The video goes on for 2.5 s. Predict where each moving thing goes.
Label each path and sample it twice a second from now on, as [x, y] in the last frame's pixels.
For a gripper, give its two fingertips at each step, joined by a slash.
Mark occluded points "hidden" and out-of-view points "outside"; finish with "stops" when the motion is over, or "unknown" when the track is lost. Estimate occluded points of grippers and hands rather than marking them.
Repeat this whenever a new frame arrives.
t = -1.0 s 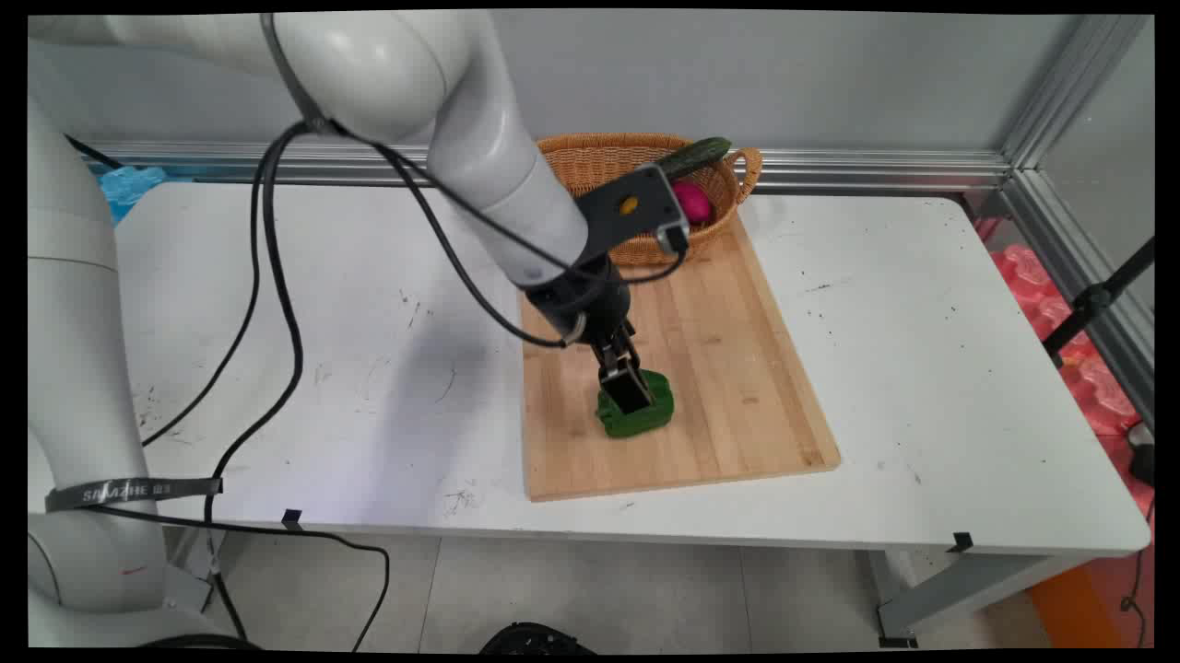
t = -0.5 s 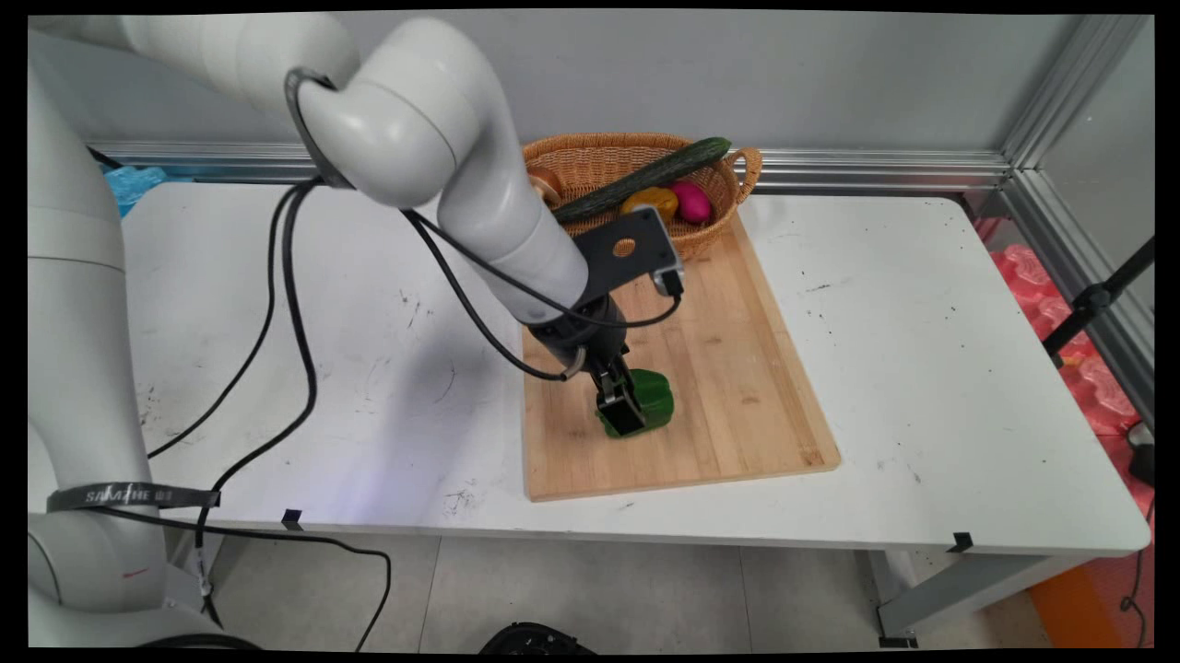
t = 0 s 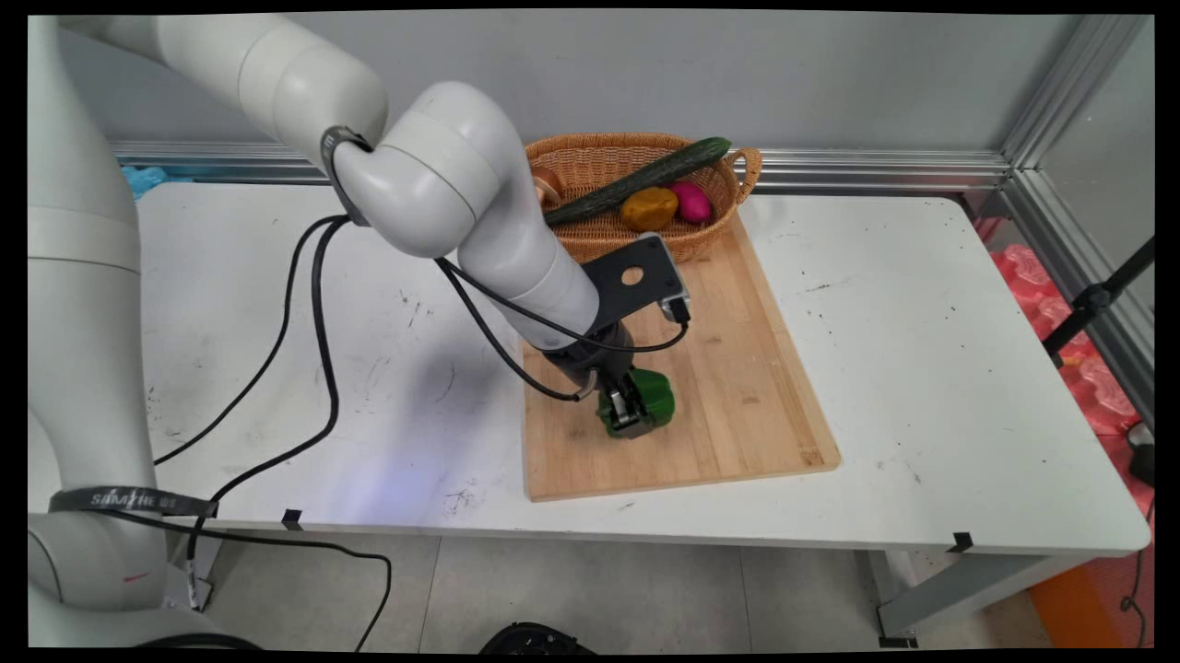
green bell pepper: [634, 403] [655, 373] [680, 302] [673, 210] [645, 157] [627, 146]
black robot gripper: [632, 433]/[627, 392] [653, 400]/[646, 363] [680, 328]/[671, 293] [671, 232]/[664, 201] [642, 175]/[636, 149] [624, 163]/[620, 138]

